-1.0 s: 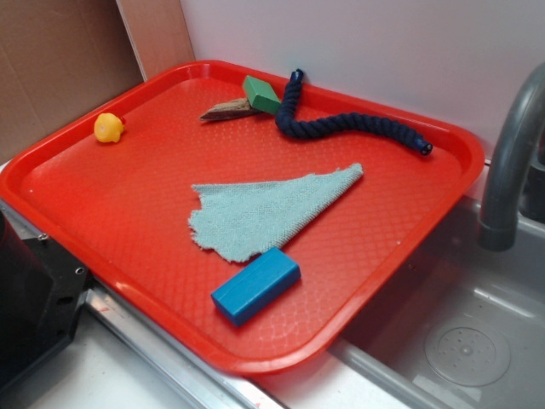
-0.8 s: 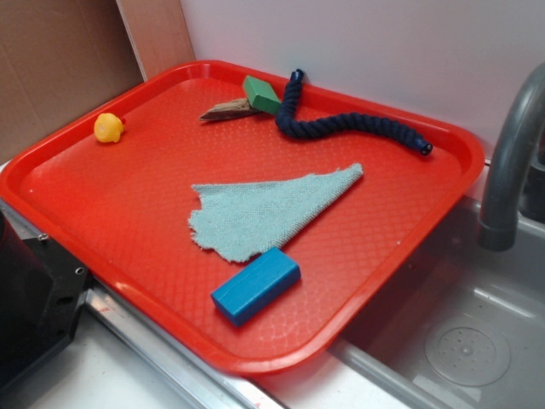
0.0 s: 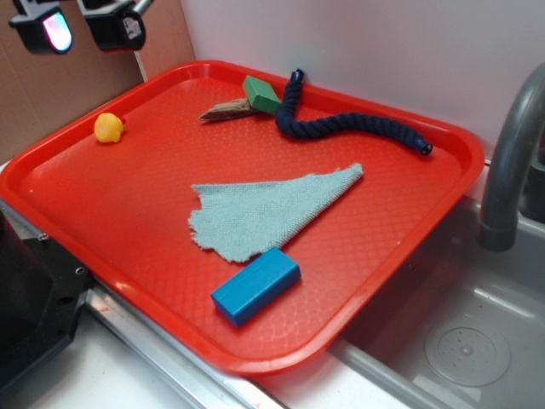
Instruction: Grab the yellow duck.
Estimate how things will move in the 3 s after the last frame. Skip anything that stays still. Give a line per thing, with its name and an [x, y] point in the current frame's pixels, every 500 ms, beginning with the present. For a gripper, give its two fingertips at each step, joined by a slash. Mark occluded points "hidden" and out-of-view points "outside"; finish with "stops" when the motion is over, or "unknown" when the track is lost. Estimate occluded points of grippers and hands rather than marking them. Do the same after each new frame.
yellow rubber duck: [109, 128] [109, 128] [109, 128] [111, 126] [113, 124] [110, 115] [88, 54]
robot's right gripper: [76, 69]/[133, 64] [100, 109]/[157, 91] [90, 116]/[147, 104] [51, 120]/[108, 107] [88, 139]/[136, 130] [109, 143]/[139, 138] [103, 82]/[136, 79]

